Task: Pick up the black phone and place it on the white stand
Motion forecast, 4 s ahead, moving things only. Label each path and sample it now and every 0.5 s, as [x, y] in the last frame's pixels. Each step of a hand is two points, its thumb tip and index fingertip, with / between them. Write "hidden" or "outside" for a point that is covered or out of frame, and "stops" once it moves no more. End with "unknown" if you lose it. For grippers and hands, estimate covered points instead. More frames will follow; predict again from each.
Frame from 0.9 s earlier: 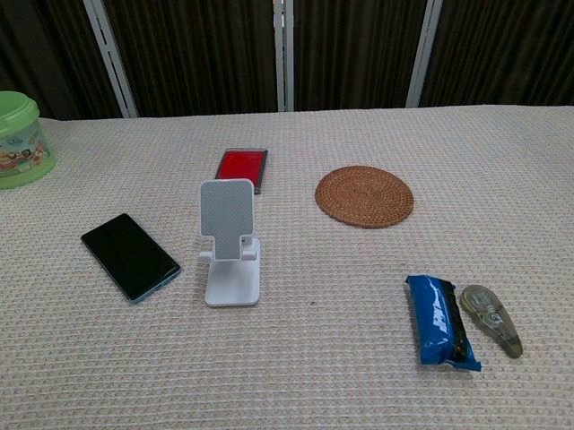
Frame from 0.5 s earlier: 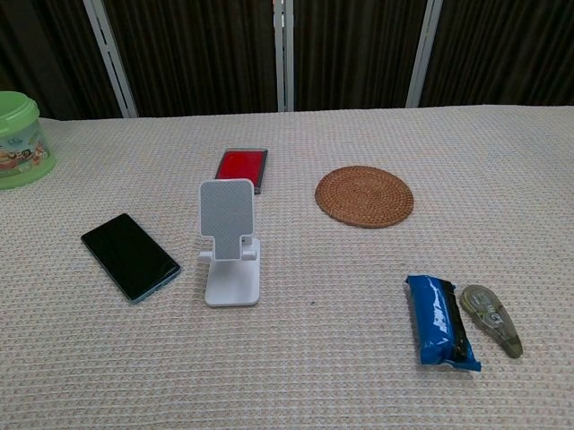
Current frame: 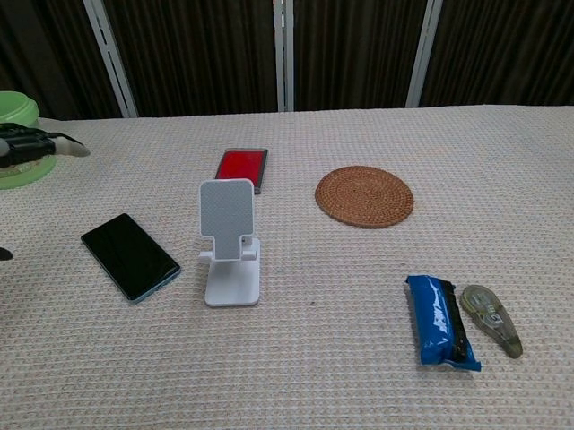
black phone: [130, 257] [130, 257] [130, 257] [125, 259] [117, 242] [128, 159] [185, 153] [217, 168] [227, 183]
silver five-fingered robot hand: [11, 256]/[88, 153] [73, 266]/[158, 196] [91, 278]/[167, 221] [102, 283]/[164, 237] [100, 268]/[154, 228] [112, 188]/[165, 143] [160, 174]/[226, 160] [187, 189]/[259, 192] [197, 208]/[268, 212]

